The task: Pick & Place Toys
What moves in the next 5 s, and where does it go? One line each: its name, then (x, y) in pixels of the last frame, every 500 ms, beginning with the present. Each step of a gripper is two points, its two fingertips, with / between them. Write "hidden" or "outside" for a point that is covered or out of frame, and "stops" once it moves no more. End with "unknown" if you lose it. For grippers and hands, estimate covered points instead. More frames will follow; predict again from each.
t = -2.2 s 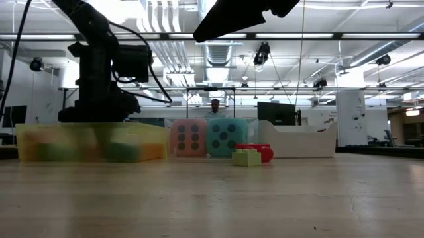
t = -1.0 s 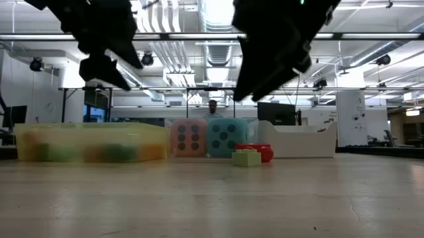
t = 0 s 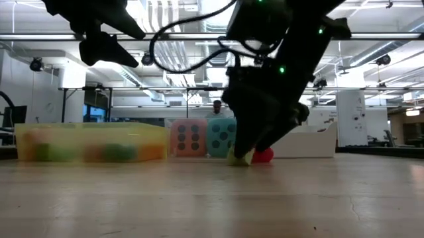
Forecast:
light green toy block: (240, 157) (240, 154) (239, 151) (233, 129) (207, 72) (190, 37) (188, 29) (190, 26) (193, 25) (197, 40) (153, 76)
robot's left gripper: (138, 65)/(143, 39) (138, 68)/(142, 42) (141, 64)/(146, 36) (142, 63)/(145, 37) (158, 44)/(149, 15) (190, 41)/(174, 11) (204, 29)/outside (196, 22)/(188, 10) (196, 17)/(191, 8) (201, 30)/(199, 22) (161, 76)/(164, 72)
robot's right gripper: (236, 155)/(256, 151) (231, 157)/(250, 152) (239, 162)/(247, 159) (236, 139)/(240, 139) (204, 69)/(207, 73) (192, 42)/(195, 48) (189, 22)/(192, 29) (192, 24)/(194, 32) (192, 20)/(197, 38) (197, 24)/(205, 53) (205, 18)/(215, 48)

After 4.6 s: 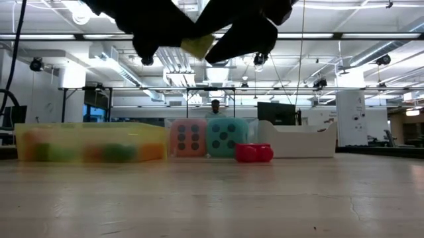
light green toy block: (197, 44) (142, 85) (100, 118) (77, 139) (68, 143) (66, 144) (65, 146) (64, 146) stops
yellow translucent bin: (92, 142) (92, 142) (92, 142) (92, 142) (88, 142) (87, 142) (86, 142) (84, 142) stops
robot's left gripper: (202, 41)/(202, 34) (148, 82)/(151, 79) (91, 119)/(96, 120) (69, 139)/(75, 140) (64, 139)/(69, 140) (67, 132)/(72, 133) (63, 138)/(68, 140) (61, 139)/(66, 141) (57, 139)/(62, 141) (55, 138)/(67, 142) (60, 123)/(76, 130)
robot's right gripper: (200, 29)/(209, 57) (205, 17)/(215, 47) (207, 19)/(216, 48) (211, 23)/(219, 51) (211, 23)/(219, 51) (211, 24)/(219, 51) (211, 23)/(219, 51) (213, 25)/(221, 52) (213, 25)/(220, 52) (213, 24)/(221, 52) (216, 28)/(223, 55)

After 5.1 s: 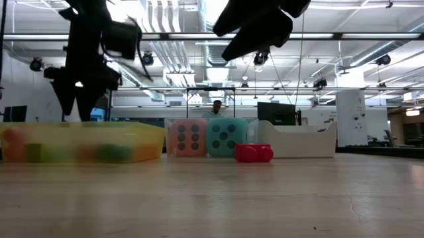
red toy block: (254, 153) (254, 153) (254, 153) (254, 153) (254, 153) (254, 153) (254, 153) (255, 153) (254, 151) (241, 144) (243, 149)
robot's left gripper: (66, 117)/(81, 123) (85, 95)/(103, 91) (110, 62)/(123, 46) (109, 65)/(119, 53) (108, 66)/(118, 54) (108, 66)/(118, 54) (108, 66)/(118, 54) (108, 66)/(118, 54) (108, 66)/(118, 54) (112, 63)/(122, 48) (138, 59)/(145, 35)
robot's right gripper: (217, 33)/(224, 57) (231, 73)/(249, 83) (243, 118)/(266, 116) (259, 135)/(254, 126) (261, 143)/(258, 137) (258, 148)/(256, 144) (262, 160)/(260, 153) (257, 159)/(256, 153) (259, 159)/(258, 156) (257, 148)/(256, 146) (238, 81)/(238, 81)

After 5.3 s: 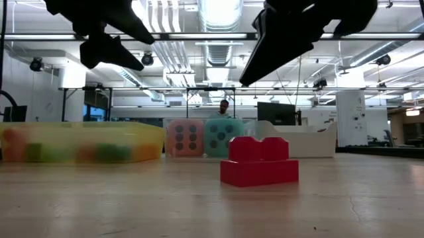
red toy block: (259, 163) (259, 163) (259, 163) (259, 163) (259, 163) (262, 163) (211, 89) (201, 29) (202, 26) (194, 15) (195, 15)
robot's left gripper: (143, 69)/(152, 44) (141, 72)/(149, 49) (140, 73)/(147, 49) (139, 73)/(147, 49) (139, 74)/(146, 51) (138, 74)/(146, 51) (142, 70)/(153, 42) (173, 45)/(183, 5) (186, 39)/outside (187, 39)/outside (191, 24)/(196, 0)
robot's right gripper: (244, 82)/(244, 82) (262, 85)/(262, 85) (275, 92)/(252, 102) (271, 113)/(241, 121) (270, 186)/(240, 170) (259, 181)/(248, 174) (206, 99)/(207, 96) (196, 38)/(201, 35) (198, 35)/(203, 31) (189, 24)/(195, 20) (189, 23)/(194, 19)

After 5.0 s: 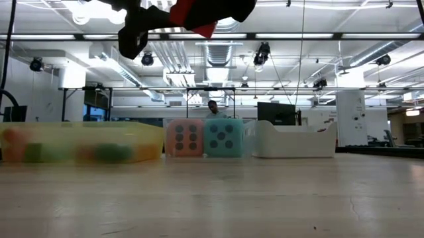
red toy block: (195, 15) (194, 20) (222, 82) (294, 138) (335, 159) (337, 159) (337, 159) (337, 159) (337, 159) (326, 157) (269, 89)
robot's left gripper: (191, 24)/(196, 0) (191, 25)/(195, 4) (181, 35)/(183, 25) (173, 41)/(173, 41) (171, 46)/(171, 46) (209, 48)/(214, 32) (173, 52)/(179, 30) (166, 55)/(171, 34) (166, 54)/(172, 34) (166, 54)/(172, 34) (174, 35)/(172, 17)
robot's right gripper: (189, 23)/(194, 19) (183, 24)/(195, 16) (190, 32)/(210, 26) (200, 41)/(220, 34) (234, 50)/(248, 50) (322, 23)/(315, 37) (396, 140)/(341, 126) (365, 153)/(320, 138) (358, 175)/(320, 161) (332, 169)/(318, 162) (281, 115)/(274, 113)

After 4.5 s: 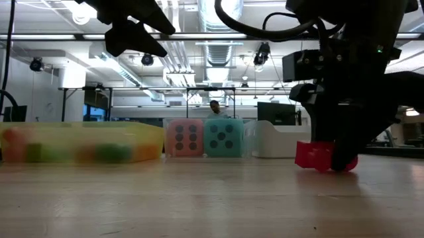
red toy block: (326, 157) (269, 89) (215, 13) (204, 5) (199, 1) (198, 0) (195, 0) (195, 0) (193, 3) (184, 13) (158, 46)
robot's left gripper: (166, 54)/(172, 34) (174, 35)/(172, 17) outside outside outside outside outside outside outside outside (175, 34)/(175, 34)
robot's right gripper: (332, 169)/(318, 162) (281, 115)/(274, 113) (206, 4)/(206, 14) outside/(196, 7) outside outside outside outside outside outside outside

